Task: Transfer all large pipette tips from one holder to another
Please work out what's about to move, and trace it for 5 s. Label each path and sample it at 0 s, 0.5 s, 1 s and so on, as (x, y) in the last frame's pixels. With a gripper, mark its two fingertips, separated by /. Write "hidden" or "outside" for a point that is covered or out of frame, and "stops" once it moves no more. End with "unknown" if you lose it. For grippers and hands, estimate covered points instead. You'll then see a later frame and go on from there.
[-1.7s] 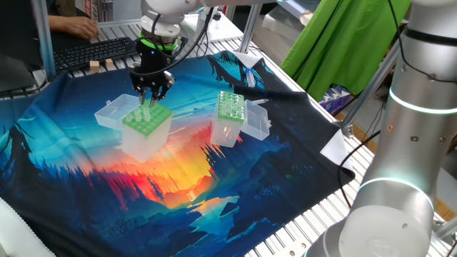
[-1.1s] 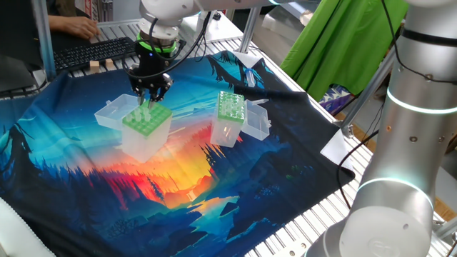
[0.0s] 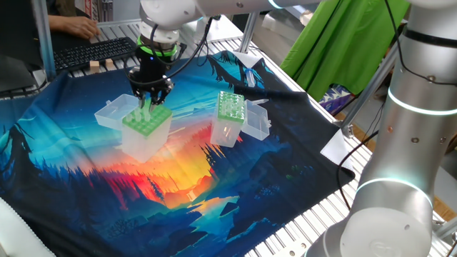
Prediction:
large clear pipette tip: (145, 123) (145, 123) (145, 123) (146, 121) (148, 113) (150, 100) (153, 92) (155, 88) (164, 77) (172, 72) (181, 74)
gripper: (143, 108)/(150, 110) (143, 110)/(149, 113) (144, 111)/(148, 112) (146, 109)/(149, 110) (149, 102)/(152, 103) (150, 90)/(153, 92) (153, 77)/(157, 79) (158, 70)/(162, 71) (164, 64)/(168, 64) (173, 62)/(176, 63) (183, 64)/(186, 64)

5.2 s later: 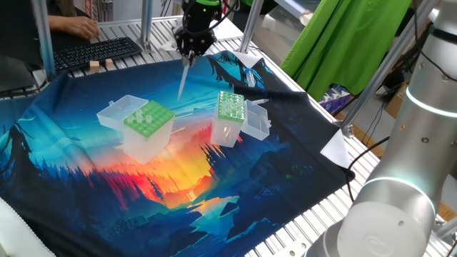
large clear pipette tip: (184, 76) (189, 74) (193, 71) (195, 70) (196, 69) (196, 69) (199, 68) (206, 67) (222, 67) (233, 70) (238, 75)
gripper: (185, 64)/(188, 65) (190, 62)/(193, 62) (195, 59)/(198, 59) (196, 58)/(199, 58) (196, 59)/(199, 59) (196, 58)/(199, 58) (196, 58)/(199, 58) (207, 57)/(210, 57) (225, 53)/(228, 53) (237, 56)/(240, 56) (242, 62)/(244, 62)

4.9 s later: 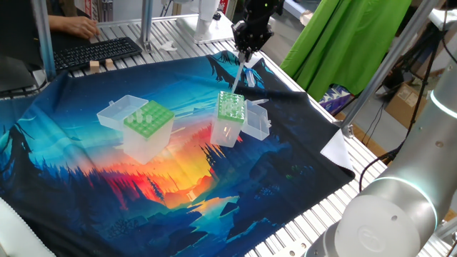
large clear pipette tip: (238, 74) (241, 78) (242, 80) (242, 82) (241, 83) (239, 86) (238, 89) (236, 95) (229, 116) stops
gripper: (241, 60)/(244, 60) (243, 65)/(246, 65) (245, 66)/(248, 66) (246, 69)/(248, 69) (244, 70)/(247, 70) (242, 74)/(245, 74) (241, 76)/(244, 76) (240, 76)/(244, 76) (239, 76)/(244, 76) (231, 77)/(231, 77) (215, 86)/(215, 86)

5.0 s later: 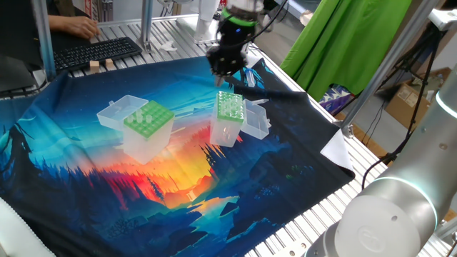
gripper: (215, 86)/(215, 86) (209, 89)/(209, 89) (208, 88)/(208, 88) (209, 88)/(209, 88) (209, 89)/(209, 89) (189, 92)/(189, 92) (175, 98)/(175, 98) (167, 104)/(167, 104) (161, 109)/(161, 109) stops

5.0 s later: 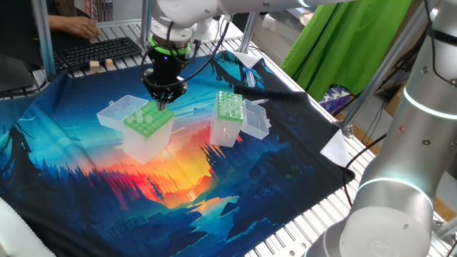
gripper: (161, 109)/(161, 109) (161, 109)/(161, 109) (158, 109)/(158, 109) (145, 106)/(145, 106) (138, 103)/(142, 104) (140, 104)/(143, 105) (139, 104)/(143, 105) (139, 104)/(143, 105) (135, 103)/(141, 105) stops

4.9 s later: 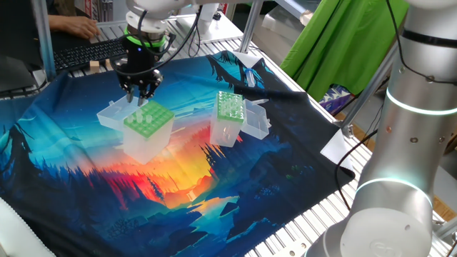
gripper: (132, 101)/(139, 104) (131, 102)/(138, 104) (133, 103)/(139, 105) (134, 106)/(140, 109) (134, 107)/(140, 109) (134, 107)/(140, 109) (135, 107)/(142, 109) (131, 107)/(145, 110) (134, 110)/(141, 112) stops

